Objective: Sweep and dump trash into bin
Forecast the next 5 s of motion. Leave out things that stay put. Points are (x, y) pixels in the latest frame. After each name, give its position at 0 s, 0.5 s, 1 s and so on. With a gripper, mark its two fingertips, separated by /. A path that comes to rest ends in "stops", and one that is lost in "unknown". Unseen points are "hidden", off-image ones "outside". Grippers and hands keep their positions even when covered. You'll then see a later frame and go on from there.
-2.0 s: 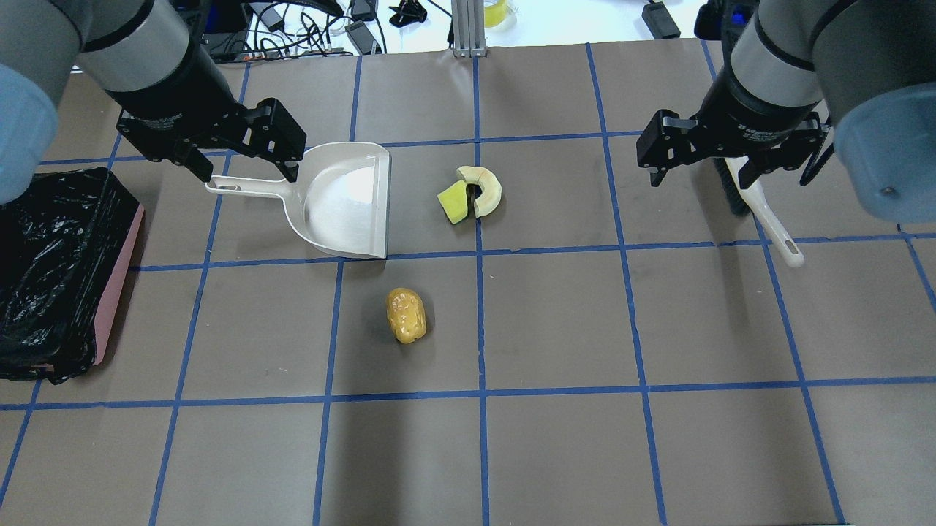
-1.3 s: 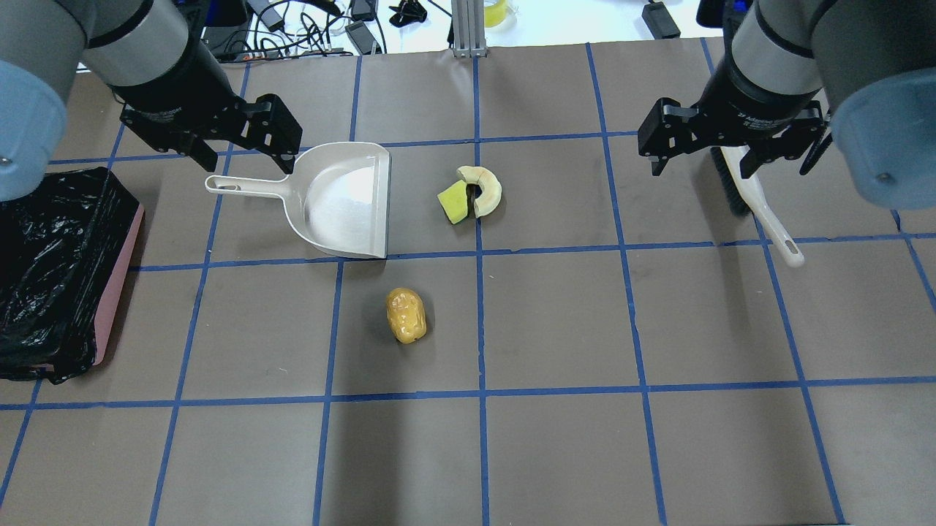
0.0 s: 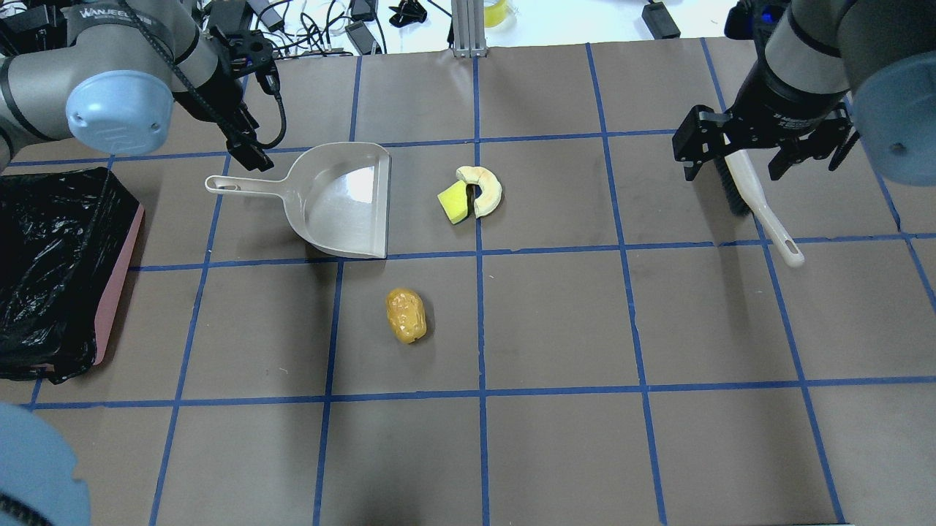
white brush with black bristles: (750, 191) (750, 191) (750, 191) (750, 191) (750, 191) (750, 191) (750, 191) (750, 191) (736, 174) (701, 168) (640, 175)
robot's left gripper: (257, 134)/(264, 171) (267, 151)/(270, 185) (272, 164)/(272, 197) (270, 169)/(267, 205) (273, 173)/(270, 213) (276, 178)/(273, 217) (278, 188)/(277, 211) (279, 194)/(278, 208) stops
robot's right gripper: (709, 174)/(785, 173) (764, 173)/(834, 165) (784, 182)/(850, 172) (775, 201)/(834, 191) (759, 224)/(814, 215) (753, 235)/(802, 226) (755, 243)/(791, 238) (765, 243)/(780, 240) (764, 225)/(780, 224) (692, 221)/(708, 220) (605, 231)/(620, 229)

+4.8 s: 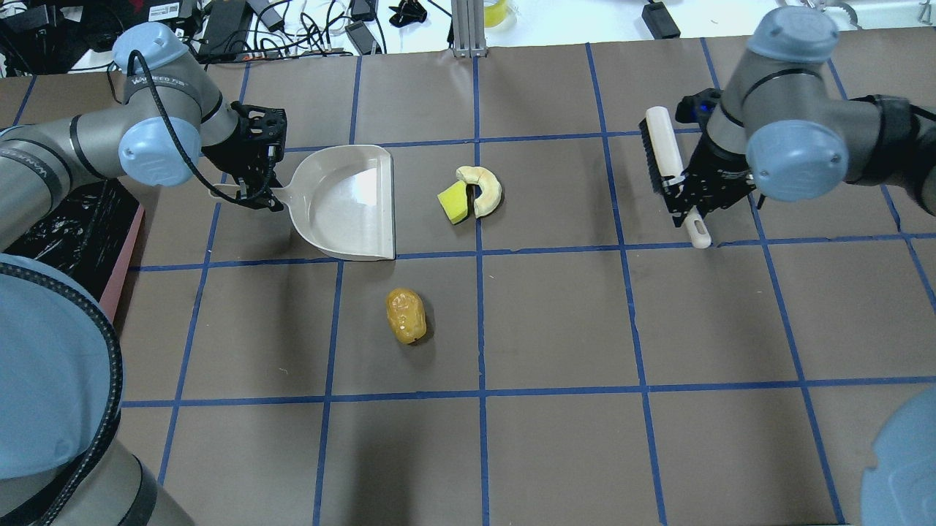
beige dustpan: (332, 202) (333, 202) (333, 202) (335, 204) (335, 205) (330, 209) (324, 216) (318, 222) (315, 249) (312, 278) (310, 294)
white brush with black bristles: (671, 169) (598, 183) (525, 196) (473, 205) (417, 208) (412, 200) (420, 188) (428, 176) (434, 219) (439, 264) (439, 297)
yellow and green sponge: (455, 202) (455, 202) (455, 202) (433, 200) (388, 201) (358, 201) (334, 201) (309, 200) (307, 226) (305, 253) (304, 269)
pale curved bread piece: (484, 188) (484, 188) (484, 188) (454, 188) hidden hidden hidden (332, 215) (329, 241) (326, 268) (325, 283)
robot's left gripper: (284, 198)/(283, 212) (284, 196)/(282, 210) (284, 196)/(283, 211) (285, 198)/(284, 213) (285, 199)/(284, 213) (285, 199)/(284, 213) (282, 198)/(281, 212) (267, 215)/(264, 230) (255, 263)/(252, 280) (258, 283)/(254, 300) (258, 285)/(255, 302)
robot's right gripper: (640, 227)/(655, 226) (570, 240)/(585, 238) (525, 251)/(540, 249) (476, 261)/(491, 261) (408, 262)/(423, 264) (353, 255)/(368, 258) (372, 249)/(387, 251) (428, 241)/(444, 243) (449, 292)/(465, 294) (441, 324)/(458, 326) (425, 351)/(442, 353)

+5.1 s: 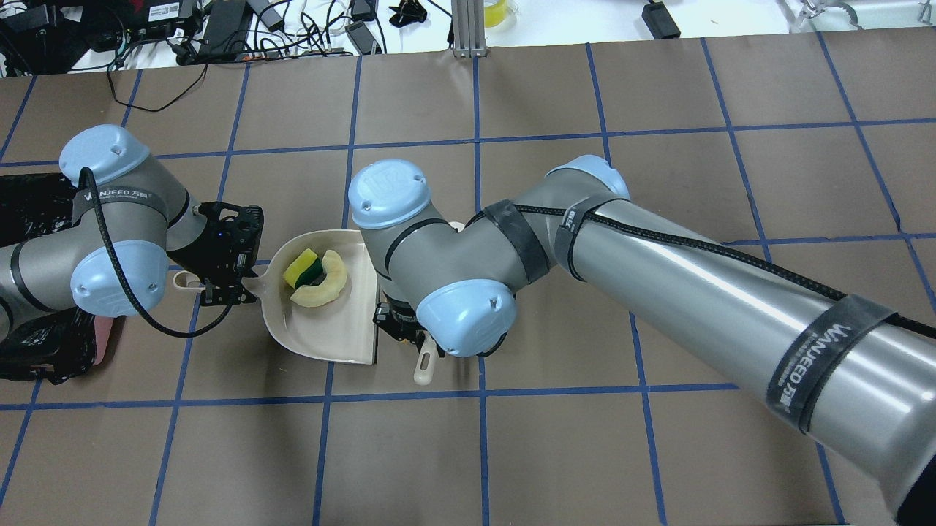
beige dustpan: (310, 294) (310, 294) (310, 293) (310, 291) (310, 290) (310, 289) (310, 288) (310, 287) (307, 280) (254, 258) (163, 226)
white brush with black bristles: (439, 300) (406, 315) (359, 313) (351, 303) (422, 258) (531, 191) (639, 129) (704, 130) (728, 145) (737, 160) (738, 174)
yellow and green sponge: (304, 269) (302, 270) hidden hidden hidden hidden (303, 263) (303, 262) (298, 255) (244, 235) (152, 205)
pale curved bread piece: (325, 283) (323, 285) hidden hidden hidden hidden (322, 275) (322, 274) (318, 266) (267, 244) (178, 212)
golden brown potato: hidden hidden hidden hidden hidden hidden (336, 308) (336, 307) (334, 300) (281, 278) (190, 247)
robot's left gripper: (258, 285)/(255, 302) (258, 284)/(255, 301) (258, 283)/(256, 300) (258, 283)/(256, 300) (258, 282)/(256, 299) (258, 281)/(255, 299) (258, 281)/(255, 298) (258, 281)/(256, 298) (256, 278)/(254, 295) (226, 258)/(225, 275) (78, 234)/(75, 252)
robot's right gripper: (423, 354)/(439, 356) (396, 374)/(412, 377) (342, 358)/(357, 364) (332, 348)/(347, 354) (380, 324)/(396, 328) (497, 245)/(515, 246) (636, 187)/(654, 188) (704, 182)/(720, 182) (732, 196)/(748, 196) (743, 208)/(758, 208) (743, 224)/(759, 224)

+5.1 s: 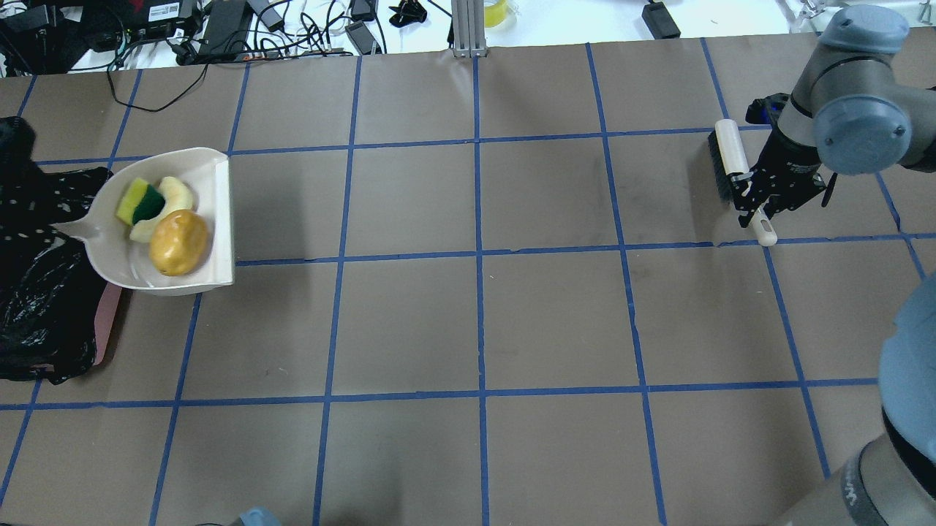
beige dustpan: (151, 222) (31, 247) (7, 266) hidden hidden hidden hidden hidden hidden hidden hidden
white brush with black bristles: (739, 175) (743, 181) (743, 183) (743, 184) (744, 188) stops
yellow and green sponge: (140, 202) (16, 221) hidden hidden hidden hidden hidden hidden hidden (12, 235) (16, 250)
pale curved bread piece: (167, 207) (44, 226) hidden hidden hidden hidden hidden (48, 283) stops
golden brown potato: (178, 243) (50, 267) hidden hidden hidden (46, 282) (48, 259) (50, 236) stops
robot's left gripper: (56, 236)/(53, 254) outside outside outside outside outside outside outside outside outside outside
robot's right gripper: (744, 226)/(759, 226) (749, 230)/(765, 229) (752, 231)/(767, 231) (748, 234)/(765, 234) (741, 232)/(775, 231) (742, 223)/(788, 222) (760, 183)/(827, 185) (706, 146)/(776, 151) (657, 141)/(727, 147) (660, 141)/(732, 145) (661, 139)/(734, 143)

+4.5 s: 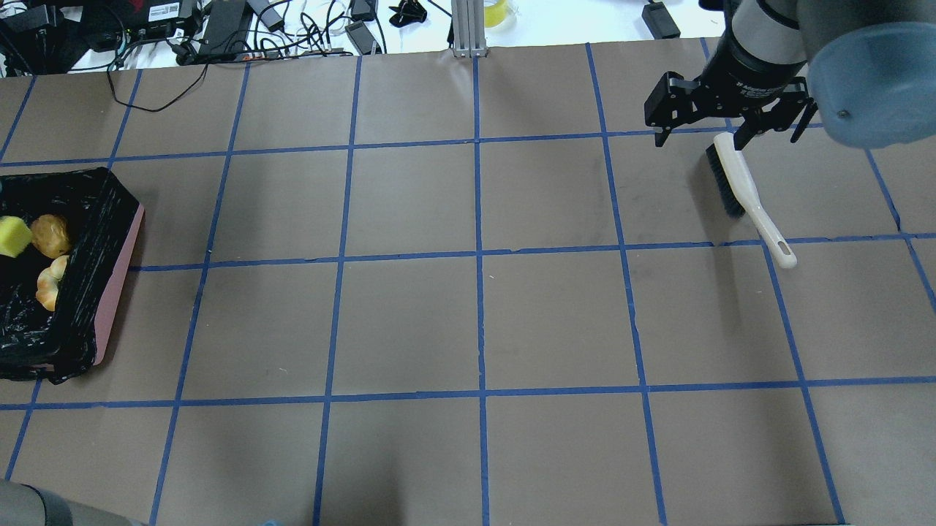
beige dustpan: hidden hidden hidden (52, 147) (139, 134) (210, 143) (277, 158) (311, 184) (325, 199) stops
yellow and green sponge: (12, 235) (16, 250) (21, 264) (23, 272) (23, 272) (23, 272) (23, 272) hidden hidden hidden hidden
robot's left gripper: outside outside outside outside (48, 114)/(44, 135) (184, 138)/(182, 156) (245, 165)/(241, 180) (262, 181)/(258, 196) (281, 187)/(276, 201) (283, 179)/(274, 206) (267, 152)/(255, 194)
robot's right gripper: (660, 141)/(732, 145) (661, 139)/(734, 143) (661, 138)/(734, 142) (661, 138)/(734, 142) (661, 138)/(734, 142) (661, 138)/(734, 142) (662, 138)/(735, 142) (662, 138)/(735, 142) (661, 139)/(734, 143) (657, 142)/(730, 147) (639, 152)/(713, 155)

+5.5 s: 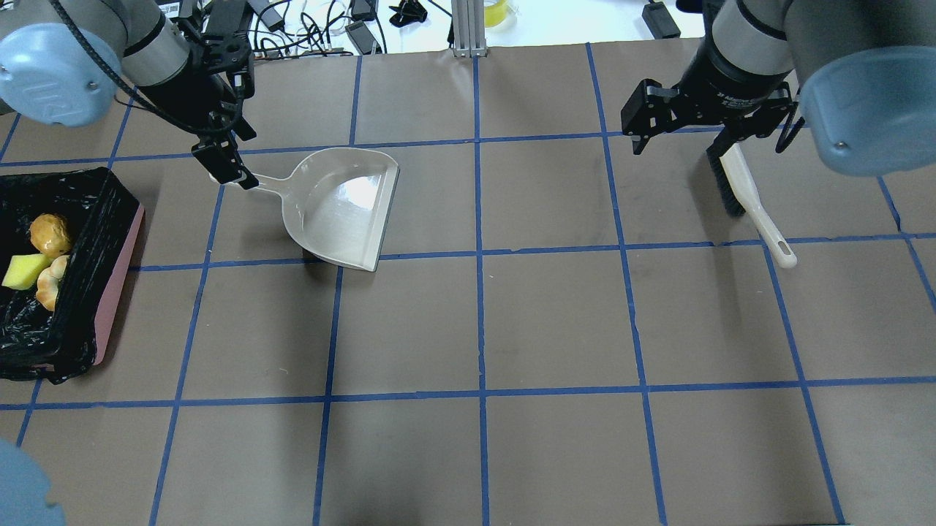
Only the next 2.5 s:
robot's left gripper: (252, 141)/(258, 185) (232, 144)/(258, 183) (248, 159)/(302, 178) (212, 166)/(281, 173) (198, 173)/(271, 179) (199, 174)/(272, 178)

